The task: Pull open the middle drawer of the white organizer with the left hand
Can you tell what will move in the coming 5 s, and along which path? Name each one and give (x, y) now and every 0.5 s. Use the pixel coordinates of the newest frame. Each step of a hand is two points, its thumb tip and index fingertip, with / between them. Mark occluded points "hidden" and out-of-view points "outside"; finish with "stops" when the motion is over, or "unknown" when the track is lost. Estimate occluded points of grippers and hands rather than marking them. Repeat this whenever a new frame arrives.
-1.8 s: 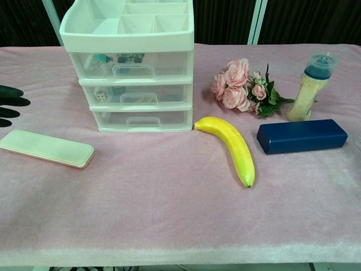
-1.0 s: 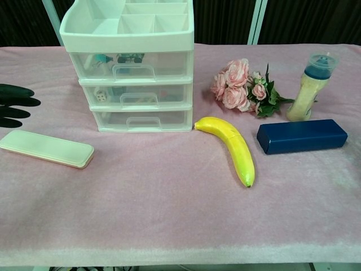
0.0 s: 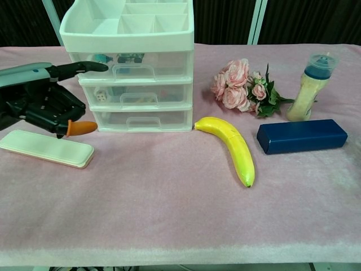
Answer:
green toy tank: (130, 58) (130, 58) (131, 57) (132, 58) (132, 63) (130, 68) (130, 68) (130, 68) (130, 68) (124, 75) (119, 82)
clear plastic drawer: (135, 59) (135, 59) (136, 58) (139, 59) (140, 64) (138, 71) (138, 71) (138, 71) (138, 71) (131, 80) (123, 90)
teal binder clip: (101, 59) (101, 59) (102, 59) (103, 60) (101, 67) (98, 75) (98, 75) (98, 75) (98, 75) (92, 81) (86, 87)
left robot hand: (96, 126)/(108, 68) (128, 126)/(132, 76) (149, 121)/(150, 76) (157, 118)/(158, 77) (157, 126)/(162, 86) (149, 141)/(160, 98) (127, 138)/(148, 75) (109, 109)/(134, 45) (85, 105)/(108, 58) (68, 106)/(80, 77) (53, 107)/(57, 89)

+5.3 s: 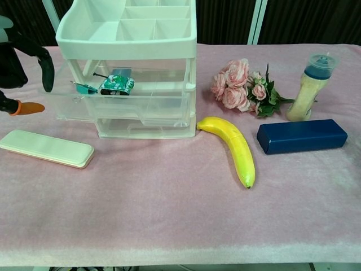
green toy tank: (117, 86) (119, 85) (119, 85) (119, 85) (119, 85) (119, 85) (119, 85) (119, 84) (120, 84) (120, 78) (128, 51)
left robot hand: (45, 108)/(48, 91) (32, 115)/(33, 98) (34, 104)/(54, 77) (49, 62)/(77, 21) (72, 63)/(112, 39) (84, 77)/(131, 64) (90, 85)/(142, 74) (97, 87)/(143, 78) (104, 90)/(136, 86) (103, 85)/(136, 80) (111, 61)/(147, 53)

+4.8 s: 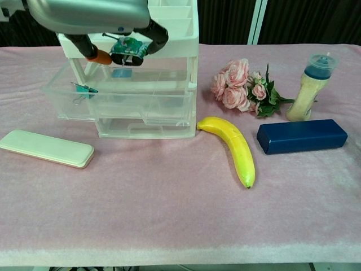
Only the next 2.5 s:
green toy tank: (128, 51) hidden hidden (11, 130) (33, 133) (36, 137)
left robot hand: (111, 61)/(147, 53) outside (0, 93)/(0, 82) (0, 130)/(21, 118) (15, 141)/(47, 125) (0, 124)/(49, 83)

